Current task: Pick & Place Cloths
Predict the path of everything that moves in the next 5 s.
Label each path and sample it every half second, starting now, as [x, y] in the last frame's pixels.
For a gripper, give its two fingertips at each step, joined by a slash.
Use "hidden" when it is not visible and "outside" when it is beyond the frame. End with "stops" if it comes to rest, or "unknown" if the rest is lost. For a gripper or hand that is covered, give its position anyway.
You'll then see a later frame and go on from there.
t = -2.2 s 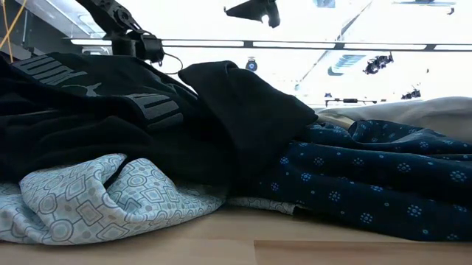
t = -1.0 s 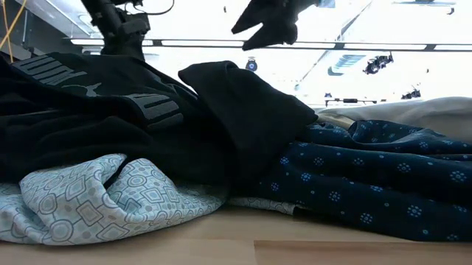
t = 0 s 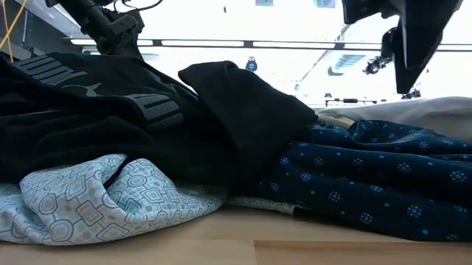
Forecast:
white cloth: [409, 122] [410, 123] [412, 125] [391, 105] [289, 60] [235, 47] [213, 46] [204, 36] [210, 35] [214, 40] [213, 39]
robot's left gripper: [142, 67]/[148, 60] [142, 67]/[148, 60] [142, 67]/[148, 60] [142, 68]/[148, 60] [145, 65]/[152, 57] [164, 45]/[165, 34] [177, 19]/[172, 4] [193, 25]/[186, 9] [207, 26]/[199, 7] [215, 13]/outside [223, 9]/outside
robot's right gripper: [413, 68]/[404, 92] [434, 133]/[427, 144] [413, 143]/[411, 144] [356, 102]/[356, 102] [279, 33]/[279, 33] outside [211, 23]/[211, 24] [205, 7]/[205, 7] [205, 8]/[205, 8] [205, 5]/[205, 5] [206, 3]/[206, 3]

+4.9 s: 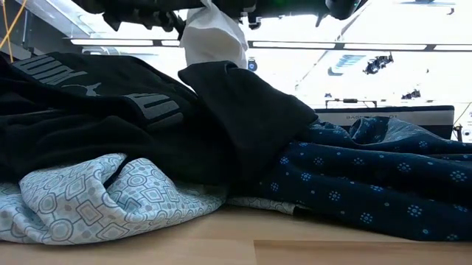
white cloth: [214, 40] [210, 35] [207, 35] [195, 48] [164, 60] hidden hidden hidden hidden hidden hidden
robot's left gripper: [222, 12]/outside [222, 5]/outside [219, 0]/outside [211, 24]/[211, 23] [165, 40]/[166, 40] [134, 50]/[135, 50] [123, 81]/[124, 81] [130, 105]/[131, 105] [126, 108]/[134, 111] [121, 93]/[134, 95] [122, 75]/[133, 71]
robot's right gripper: [206, 5]/[206, 5] [208, 4]/[208, 4] [208, 8]/[209, 8] [215, 10]/[225, 19] [216, 14]/[230, 25] [216, 17]/[230, 27] [216, 17]/[230, 28] [217, 22]/[230, 33] [217, 23]/[230, 33] [218, 28]/[231, 39] [218, 31]/[231, 41]

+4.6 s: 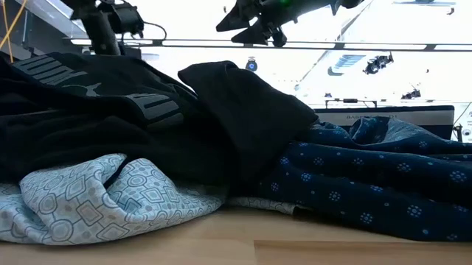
navy dotted cloth: [372, 179] [372, 179] [372, 179] [372, 179] [372, 179] [369, 180] [349, 183] [341, 186] [344, 180] [358, 134] [330, 65]
plain black cloth: [214, 116] [214, 116] [214, 116] [214, 116] [214, 116] [208, 116] [176, 115] [163, 114] [164, 116] [170, 126] [173, 129]
black Puma garment: [96, 123] [96, 123] [96, 123] [96, 123] [96, 123] [93, 123] [80, 123] stops
light blue patterned cloth: [122, 201] [122, 201] [122, 201] [122, 201] [122, 201] [118, 201] [102, 199] [95, 198] [97, 198] [112, 196] [122, 193]
robot's left gripper: [120, 88]/[133, 89] [127, 73]/[135, 65] [141, 58]/[140, 44] [140, 39]/[126, 19] [138, 35]/[123, 17] [141, 34]/[126, 16] [140, 35]/[124, 17] [138, 37]/[123, 20] [138, 37]/[123, 20] [140, 37]/[125, 20] [142, 35]/[127, 19]
robot's right gripper: [218, 28]/[231, 39] [219, 34]/[232, 45] [231, 52]/[242, 62] [244, 43]/[251, 61] [328, 61]/[322, 86] [415, 137]/[369, 137] [365, 195]/[327, 190] [349, 212]/[326, 209] [368, 205]/[368, 205] [337, 87]/[337, 88] outside

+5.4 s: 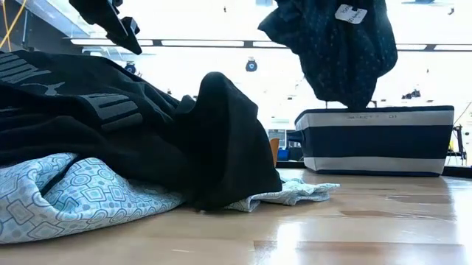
navy dotted cloth: [338, 38] [361, 48] [372, 96] [369, 120] [373, 128] [376, 133] hidden hidden hidden hidden hidden
robot's left gripper: [142, 35]/[127, 19] [142, 35]/[127, 18] [142, 35]/[127, 18] [141, 35]/[127, 18] [141, 35]/[127, 18] [141, 35]/[127, 18] [141, 43]/[127, 27] [125, 66]/[105, 42] [115, 66]/[87, 30] [95, 70]/[58, 31] [80, 59]/[31, 8]
robot's right gripper: outside [354, 4]/[354, 4] [361, 60]/[362, 60] [353, 106]/[353, 106] [361, 140]/[362, 140] [350, 116]/[361, 115] [349, 79]/[365, 84] [344, 65]/[358, 75] [344, 58]/[355, 69] [343, 57]/[355, 68] [340, 65]/[352, 74]

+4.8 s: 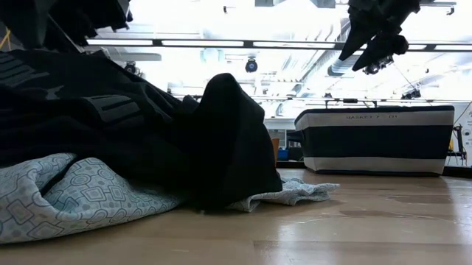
plain black cloth: [173, 129] [171, 128] [168, 126] [159, 113] [139, 83] [135, 64] [126, 51] [123, 62] [126, 77] [129, 94] hidden
black Puma garment: [77, 124] [78, 123] [79, 122] [81, 125] [90, 131] stops
robot's left gripper: [83, 62]/[37, 14] [76, 58]/outside [70, 41]/[35, 8] [75, 30]/[74, 29] outside outside outside outside [136, 11]/[136, 11] [131, 49]/[131, 49] [125, 82]/[125, 82]

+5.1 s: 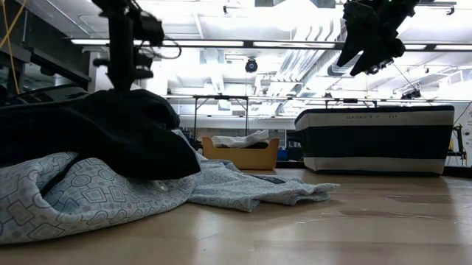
robot's left gripper: [123, 88]/[123, 88] [125, 118]/[125, 118] [124, 124]/[124, 124] [121, 118]/[125, 119] [135, 88]/[144, 90] [155, 97]/[164, 97] [155, 103]/[162, 103] [146, 103]/[146, 103] [125, 112]/[125, 112] [130, 108]/[133, 108] [129, 88]/[137, 86]
robot's right gripper: [339, 67]/[351, 76] [339, 67]/[351, 76] [339, 68]/[351, 76] [339, 80]/[351, 88] stops

